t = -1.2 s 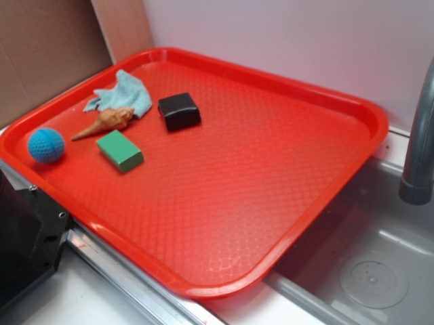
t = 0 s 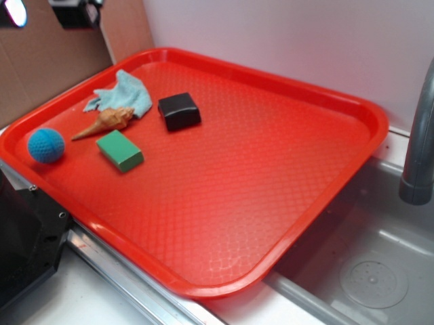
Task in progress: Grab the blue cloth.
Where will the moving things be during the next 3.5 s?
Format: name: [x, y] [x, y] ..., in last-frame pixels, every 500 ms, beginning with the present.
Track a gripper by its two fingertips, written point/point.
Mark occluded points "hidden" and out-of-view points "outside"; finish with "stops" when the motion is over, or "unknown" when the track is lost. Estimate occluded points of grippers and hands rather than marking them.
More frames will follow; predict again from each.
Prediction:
light blue cloth: [122, 96] [122, 96] [123, 96] [125, 97] [120, 98] [113, 86] [91, 56] [71, 30]
black robot gripper: [22, 26]/[60, 27] [62, 56]/[98, 54] [94, 82]/[130, 78] [113, 98]/[143, 93] [115, 97]/[129, 95] [112, 84]/[119, 84] [101, 56]/[107, 57] [89, 32]/[97, 35]

